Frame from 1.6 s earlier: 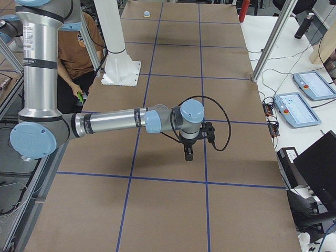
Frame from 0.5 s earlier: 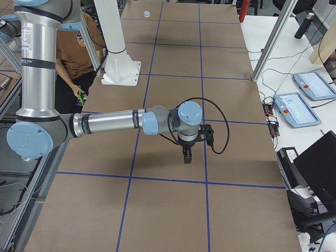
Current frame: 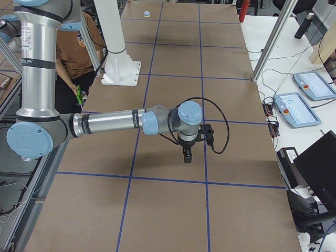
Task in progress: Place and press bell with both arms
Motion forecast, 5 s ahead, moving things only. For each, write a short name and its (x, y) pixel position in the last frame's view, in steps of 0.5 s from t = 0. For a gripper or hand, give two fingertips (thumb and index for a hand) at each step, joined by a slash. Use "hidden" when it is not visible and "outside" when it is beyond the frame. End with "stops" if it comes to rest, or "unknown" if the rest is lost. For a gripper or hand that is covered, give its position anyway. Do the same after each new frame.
hand on the right: outside outside (327, 19)/(324, 23) (325, 19)/(323, 23) (321, 19)/(322, 24) (319, 21)/(321, 26) stops
robot's left gripper: outside/(184, 1) outside/(180, 4) (174, 3)/(173, 7) (163, 7)/(162, 12) (156, 8)/(154, 13) (152, 9)/(150, 13) (151, 12)/(149, 16) (149, 14)/(147, 19) (146, 13)/(144, 17) stops
robot's right gripper: (184, 143)/(186, 160) (184, 143)/(186, 160) (184, 142)/(187, 159) (184, 142)/(187, 159) (184, 141)/(186, 158) (185, 139)/(187, 156) (186, 137)/(189, 154) stops

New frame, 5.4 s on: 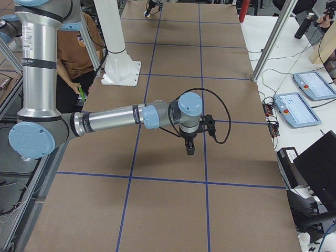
small blue and white bell: (147, 14) (148, 15) (148, 16) (152, 17) (163, 20) (173, 23) (182, 28) (190, 36) (187, 51) (182, 66) (180, 74)
hand on the right: (318, 20)/(320, 26) (322, 20)/(323, 25) (327, 19)/(326, 23) (330, 19)/(329, 23) outside outside outside outside outside outside outside
robot's left gripper: (146, 14)/(144, 18) (145, 15)/(144, 18) (145, 16)/(143, 19) (150, 18)/(148, 20) (160, 20)/(158, 22) (174, 25)/(172, 28) (185, 28)/(184, 32) (189, 37)/(188, 41) (188, 55)/(188, 61) (181, 69)/(182, 75) (178, 73)/(179, 79)
robot's right gripper: (186, 135)/(189, 152) (186, 135)/(189, 151) (186, 134)/(189, 151) (186, 133)/(189, 150) (186, 133)/(189, 150) (186, 134)/(189, 151) (185, 138)/(188, 155) (185, 139)/(187, 156) (184, 141)/(187, 158) stops

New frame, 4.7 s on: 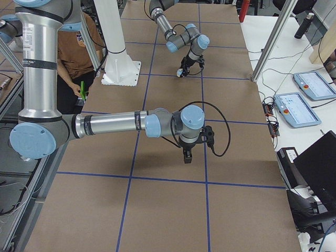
robot's left gripper: (179, 71)/(180, 77) (178, 73)/(179, 79) (178, 73)/(179, 79) (179, 72)/(180, 79) (188, 61)/(189, 68) (190, 45)/(191, 50) (188, 33)/(188, 37) (188, 26)/(186, 30) stops
robot's right gripper: (184, 142)/(186, 159) (184, 142)/(186, 159) (184, 143)/(186, 160) (185, 142)/(188, 159) (190, 136)/(195, 152) (194, 117)/(196, 131) (190, 90)/(188, 102) (182, 74)/(180, 81) (180, 72)/(180, 72) stops

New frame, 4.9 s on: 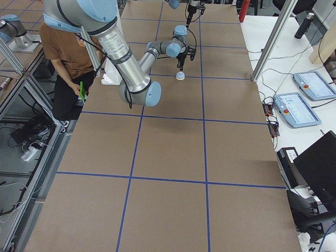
robot's left gripper: (188, 24)/(186, 29) (187, 24)/(186, 29) (187, 24)/(186, 29) (187, 24)/(186, 28) (187, 23)/(185, 28) (188, 22)/(186, 27) (189, 16)/(187, 21) (190, 3)/(187, 8) outside/(186, 1) outside/(186, 0) outside
robot's right gripper: (181, 71)/(181, 71) (179, 72)/(179, 72) (179, 73)/(179, 73) (179, 73)/(179, 73) (180, 71)/(180, 71) (183, 77)/(183, 77) (190, 103)/(190, 103) (192, 134)/(192, 134) (188, 143)/(189, 148) (187, 138)/(190, 154) (187, 137)/(191, 153)

